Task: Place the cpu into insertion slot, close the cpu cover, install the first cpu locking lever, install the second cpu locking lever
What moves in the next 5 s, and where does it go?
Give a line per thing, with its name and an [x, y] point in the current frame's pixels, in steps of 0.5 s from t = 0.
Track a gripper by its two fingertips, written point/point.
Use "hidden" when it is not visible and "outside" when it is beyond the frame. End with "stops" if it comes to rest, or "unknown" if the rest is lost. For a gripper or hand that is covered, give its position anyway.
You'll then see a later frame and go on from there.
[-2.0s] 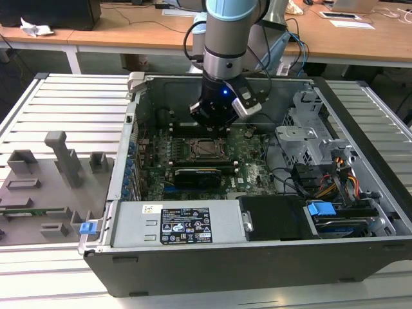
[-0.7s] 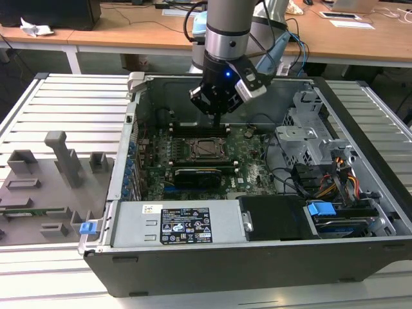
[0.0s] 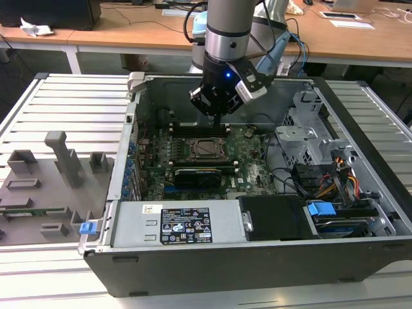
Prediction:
gripper: [215, 128]/[215, 128] [216, 129]/[215, 129] [216, 130]/[215, 130] [216, 130]/[215, 130] [216, 130]/[216, 130] [216, 130]/[216, 130] [216, 131]/[216, 131] [216, 131]/[216, 131] [216, 137]/[216, 137] [216, 143]/[216, 143] [216, 146]/[216, 146]

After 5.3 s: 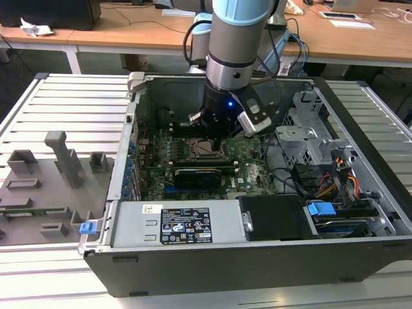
metal CPU locking lever: [204, 149] [204, 150] [204, 151] [204, 152] [203, 153] [203, 154] [203, 156] [202, 158] stops
gripper: [215, 151]/[215, 151] [209, 153]/[209, 153] [202, 156]/[202, 156] [200, 156]/[200, 156] [198, 156]/[197, 156] [196, 156]/[196, 156] [194, 158]/[194, 158] [193, 160]/[193, 160] stops

